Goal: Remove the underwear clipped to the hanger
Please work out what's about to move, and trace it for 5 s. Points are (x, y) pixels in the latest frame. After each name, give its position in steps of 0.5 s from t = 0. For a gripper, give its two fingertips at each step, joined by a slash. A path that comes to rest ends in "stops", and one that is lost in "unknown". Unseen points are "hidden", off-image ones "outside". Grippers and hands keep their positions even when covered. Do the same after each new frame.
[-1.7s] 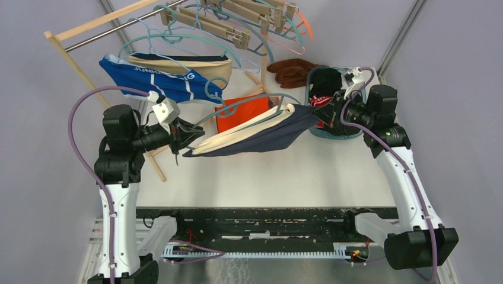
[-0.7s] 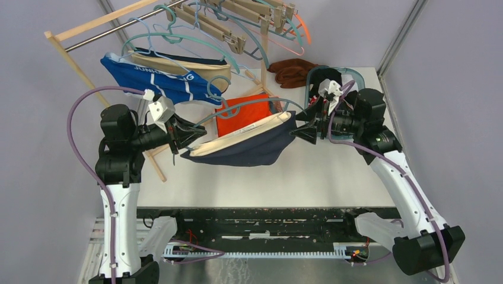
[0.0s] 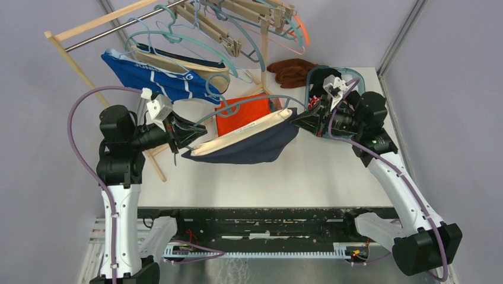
navy underwear with cream waistband: (247, 140) (252, 136) (261, 134) (265, 134) (231, 145) (206, 160) (234, 166) (235, 168) (235, 169) (235, 168) (232, 163)
grey-blue plastic hanger: (237, 118) (235, 117) (232, 114) (228, 101) (234, 85) (254, 91) (268, 111) (272, 129) (276, 141) (284, 141) (288, 133)
robot's left gripper: (206, 128)/(207, 130) (205, 125)/(206, 127) (203, 136)/(204, 138) (205, 133)/(205, 135) (209, 118)/(210, 120) (225, 119)/(226, 120) (237, 133)/(238, 134) (241, 146)/(242, 148) (239, 151)/(240, 152) (225, 145)/(231, 165) (204, 140)/(213, 162)
robot's right gripper: (291, 120)/(291, 120) (302, 112)/(302, 112) (312, 111)/(312, 111) (315, 112)/(315, 112) (297, 122)/(298, 120) (297, 130)/(302, 123) (311, 131)/(322, 109) (305, 132)/(310, 109) (301, 138)/(301, 138) (313, 138)/(314, 137) (319, 138)/(319, 137)

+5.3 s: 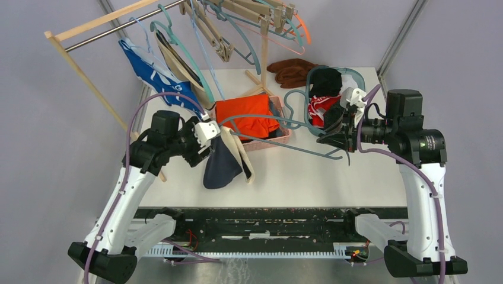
navy underwear with cream waistband: (226, 159) (232, 157) (229, 153) (216, 145) (202, 145) (207, 156) (235, 171) (255, 179) (265, 181) stops
grey-blue plastic hanger: (286, 131) (284, 131) (283, 129) (287, 126) (294, 126) (305, 113) (310, 108) (299, 124) (277, 152) (266, 157) (258, 155)
robot's left gripper: (200, 136)/(209, 155) (211, 138)/(219, 158) (217, 136)/(225, 157) (218, 139)/(218, 139) (201, 130)/(201, 130) (206, 139)/(206, 139) (244, 160)/(244, 160) (255, 144)/(258, 165) (240, 132)/(245, 157) (235, 154)/(237, 167) (227, 158)/(227, 159)
robot's right gripper: (318, 137)/(318, 136) (317, 137)/(317, 136) (316, 135)/(316, 134) (318, 133)/(318, 132) (328, 129)/(328, 128) (328, 127)/(329, 126) (334, 116)/(335, 116) (330, 124)/(331, 123) (302, 148)/(302, 147) (292, 150)/(292, 149) (286, 148)/(286, 147)

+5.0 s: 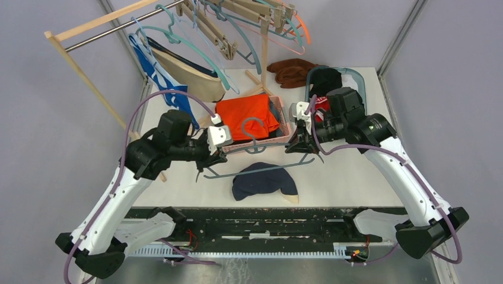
grey-blue plastic hanger: (258, 155) (209, 156) (181, 161) (172, 159) (149, 130) (153, 139) (139, 127) (135, 83) (133, 65) (131, 60) (127, 63)
blue underwear with white trim: (163, 78) (166, 81) (163, 77) (168, 83) (157, 78) (166, 87) (168, 90) (171, 89) (174, 86) (176, 82) (173, 80)
thin light blue wire hanger: (156, 55) (158, 56) (157, 55) (160, 56) (157, 53) (162, 55) (164, 56) (166, 55) stops
robot's left gripper: (226, 158)/(226, 159) (186, 165)/(186, 166) (158, 172)/(159, 173) (151, 180)/(152, 181) (129, 146)/(130, 147) (131, 157)/(131, 157) (117, 153)/(118, 153) (111, 111)/(111, 111) (111, 92)/(111, 92) (112, 86)/(113, 86) (112, 92)/(113, 92)
robot's right gripper: (286, 148)/(286, 147) (284, 148)/(286, 134) (283, 146)/(286, 132) (284, 146)/(286, 132) (284, 148)/(285, 133) (282, 152)/(283, 137) (281, 154)/(281, 139) (280, 157)/(280, 142) (279, 162)/(279, 146) stops

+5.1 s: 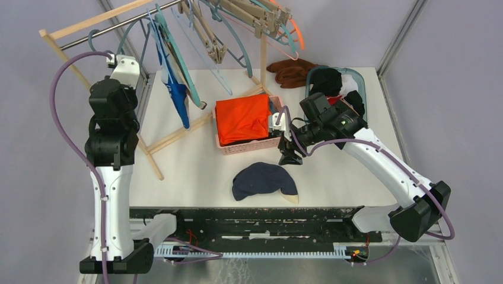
navy underwear with cream waistband: (265, 181) (265, 181) (265, 181) (265, 181) (264, 182) (265, 182) (279, 170) (321, 117) (336, 103) (348, 91) (348, 92)
grey-blue plastic hanger: (126, 64) (120, 69) (118, 73) (115, 77) stops
robot's left gripper: (110, 95)/(111, 95) (103, 100)/(122, 102) (84, 104)/(120, 105) (128, 91)/(159, 103) (180, 131)/(197, 148) (181, 136)/(197, 154) (178, 140)/(196, 156) (175, 138)/(194, 153) (173, 138)/(193, 153) (170, 138)/(191, 152) (163, 134)/(186, 148)
robot's right gripper: (279, 163)/(278, 148) (279, 164)/(278, 149) (277, 164)/(277, 149) (277, 164)/(277, 150) (282, 177)/(284, 162) (281, 195)/(280, 183) (282, 174)/(282, 174) (337, 100)/(337, 100) (366, 66)/(366, 66) (341, 98)/(341, 98) (337, 102)/(351, 97)

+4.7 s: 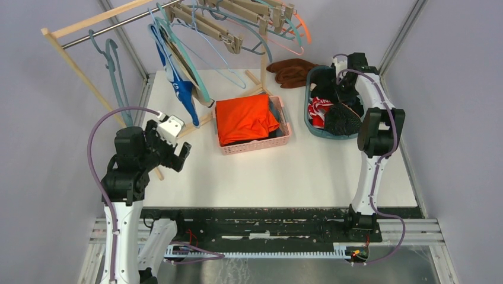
blue underwear with white trim: (178, 79) (177, 79) (176, 80) (178, 80) (175, 81) (169, 84) (163, 87) (157, 90) (155, 90) (154, 108) (157, 144)
thin light blue wire hanger: (170, 53) (170, 53) (169, 53) (169, 53) (167, 53) (161, 54) (156, 55) (150, 57) (144, 64) (144, 85) (155, 121)
robot's left gripper: (167, 138)/(189, 151) (160, 128)/(185, 141) (158, 100)/(182, 109) (155, 74)/(176, 79) (158, 65)/(175, 68) (155, 71)/(163, 72) (155, 70)/(155, 70) (149, 72)/(149, 72) (142, 79)/(142, 79) (139, 99)/(139, 99) (141, 132)/(141, 132)
robot's right gripper: (339, 103)/(344, 102) (335, 95)/(353, 86) (322, 100)/(341, 87) (307, 124)/(324, 112) (303, 129)/(319, 116) (302, 132)/(317, 119) (300, 134)/(315, 120) (300, 135)/(314, 121) stops

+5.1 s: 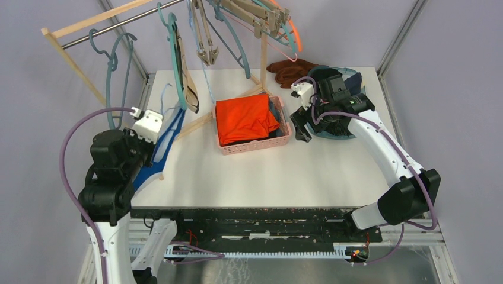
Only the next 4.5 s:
blue underwear with white trim: (157, 154) (178, 164) (207, 158) (227, 146) (232, 144) (234, 143) (236, 142) (240, 141) (242, 142) (241, 146)
thin light blue wire hanger: (158, 131) (182, 147) (210, 139) (224, 124) (226, 123) (226, 122) (226, 122) (232, 113) (233, 112) (243, 111)
robot's left gripper: (149, 139)/(149, 139) (174, 152)/(174, 152) (195, 149)/(195, 149) (206, 136)/(206, 136) (210, 138)/(210, 138) (211, 139)/(211, 139) (209, 138)/(209, 138) (206, 130)/(206, 130) (206, 130)/(206, 130) (220, 126)/(220, 126)
robot's right gripper: (297, 137)/(311, 123) (290, 144)/(300, 129) (283, 156)/(288, 139) (279, 149)/(286, 133) (282, 136)/(289, 121) (283, 134)/(285, 128) (290, 128)/(290, 128) (300, 122)/(300, 122) (301, 123)/(301, 123) (296, 130)/(296, 130)

